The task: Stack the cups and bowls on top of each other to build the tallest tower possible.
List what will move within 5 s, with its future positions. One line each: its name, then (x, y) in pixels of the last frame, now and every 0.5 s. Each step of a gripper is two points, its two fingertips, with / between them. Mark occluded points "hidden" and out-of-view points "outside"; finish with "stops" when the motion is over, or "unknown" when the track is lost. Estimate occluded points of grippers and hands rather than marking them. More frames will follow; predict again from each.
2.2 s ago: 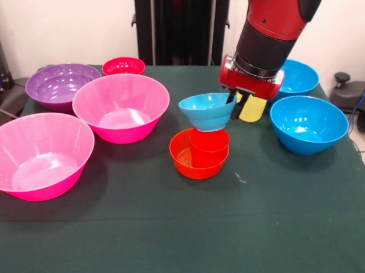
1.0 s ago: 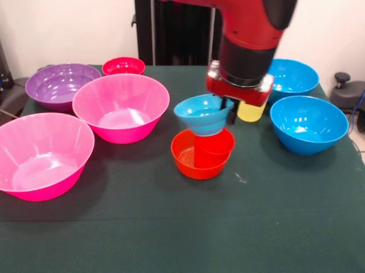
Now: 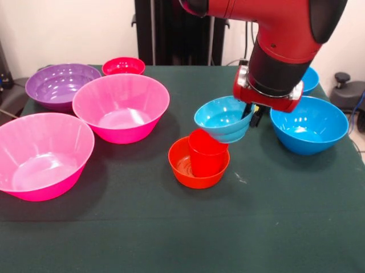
small light blue bowl: (224, 119) (220, 121) (211, 122) (201, 120) (199, 120) (201, 120) (205, 122) (205, 121) (205, 120) (205, 122) (205, 125)
gripper: (250, 125)/(250, 125) (246, 129)/(246, 129) (236, 130)/(236, 130) (223, 128)/(223, 128) (222, 127)/(222, 127) (223, 128)/(223, 128) (228, 130)/(228, 130) (228, 129)/(228, 129) (227, 128)/(227, 128) (228, 130)/(228, 130) (231, 133)/(231, 133)

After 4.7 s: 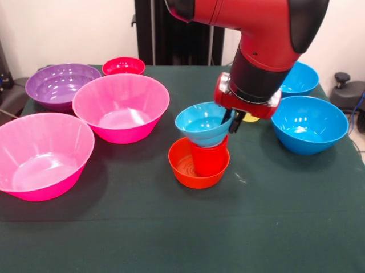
small light blue bowl: (205, 124) (205, 126) (201, 125) (200, 119) (207, 127) (217, 133) (221, 130) (222, 126) (219, 126) (214, 127) (211, 126)
gripper: (229, 131)/(229, 131) (231, 134)/(231, 134) (227, 133)/(227, 133) (223, 124)/(223, 124) (228, 129)/(228, 129) (242, 142)/(242, 142) (247, 137)/(247, 137) (247, 132)/(247, 132) (244, 132)/(244, 132) (239, 133)/(239, 133) (235, 135)/(235, 135)

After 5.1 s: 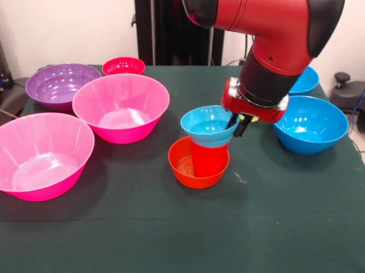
small light blue bowl: (210, 126) (210, 127) (206, 132) (204, 132) (211, 131) stops
gripper: (234, 135)/(234, 135) (233, 136)/(233, 136) (230, 141)/(230, 141) (227, 141)/(226, 141) (233, 144)/(213, 139) (232, 144)/(212, 139) (232, 144)/(212, 139) (231, 144)/(212, 138) (231, 144)/(211, 139) (229, 144)/(209, 138) (233, 143)/(212, 137)

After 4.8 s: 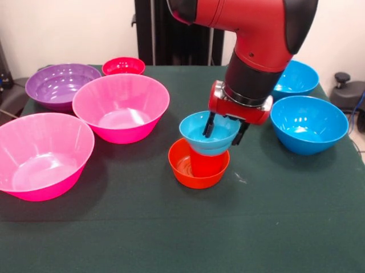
gripper: (231, 144)/(211, 138) (236, 144)/(215, 138) (239, 144)/(219, 139) (242, 144)/(221, 138) (244, 138)/(223, 133) (246, 135)/(224, 130) (249, 138)/(227, 132) (252, 139)/(229, 133) (257, 127)/(233, 121) (257, 111)/(232, 105) (242, 81)/(217, 75)

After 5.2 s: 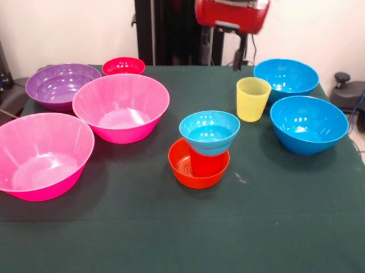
gripper: (233, 68)/(209, 63) (226, 57)/(203, 53) (239, 59)/(215, 55) (268, 66)/(244, 63) (311, 82)/(286, 80) (311, 98)/(287, 93) (307, 110)/(284, 104) (314, 124)/(292, 118) (319, 133)/(298, 127) (315, 139)/(294, 132) (314, 141)/(294, 134)

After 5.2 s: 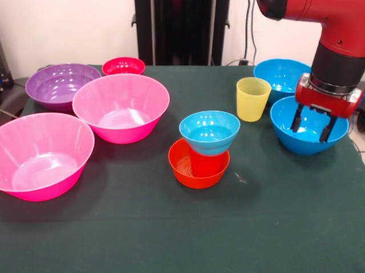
large blue bowl: (309, 125) (309, 125) (310, 125) (321, 123) (334, 111) (337, 110) (330, 118) (325, 124) stops
gripper: (318, 141)/(297, 133) (328, 137)/(308, 127) (336, 128)/(318, 117) (332, 127)/(316, 117) (332, 129)/(317, 119) (334, 131)/(318, 121) (333, 132)/(318, 122) (332, 135)/(316, 124) (343, 132)/(325, 122) (355, 132)/(336, 121) (364, 129)/(345, 118)

